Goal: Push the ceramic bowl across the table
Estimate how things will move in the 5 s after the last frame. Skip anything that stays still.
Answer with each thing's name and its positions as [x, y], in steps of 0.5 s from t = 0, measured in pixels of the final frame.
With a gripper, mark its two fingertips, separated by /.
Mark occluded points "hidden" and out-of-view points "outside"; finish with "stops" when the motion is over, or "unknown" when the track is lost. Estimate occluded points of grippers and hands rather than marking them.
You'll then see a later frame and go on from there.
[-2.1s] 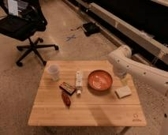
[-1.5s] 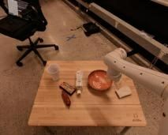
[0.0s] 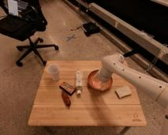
red-brown ceramic bowl: [100, 80] [101, 81] [102, 81] [102, 81] [103, 81] [104, 82] stops
robot's right gripper: [100, 88]/[90, 79] [98, 85]/[88, 76] [99, 84]/[89, 76] [104, 84]/[94, 76] [111, 85]/[101, 77] [108, 83]/[98, 75] [110, 83]/[100, 75] [110, 81]/[100, 73] [107, 81]/[97, 73] [111, 81]/[101, 74] [113, 81]/[103, 73]

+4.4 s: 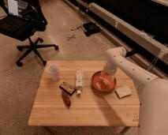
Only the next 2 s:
red-brown ceramic bowl: [104, 82] [104, 82] [107, 81] [110, 80] [112, 80]
robot's right gripper: [110, 81]/[100, 74] [113, 81]/[103, 73] [115, 81]/[106, 72] [118, 80]/[110, 71] [121, 80]/[112, 71]

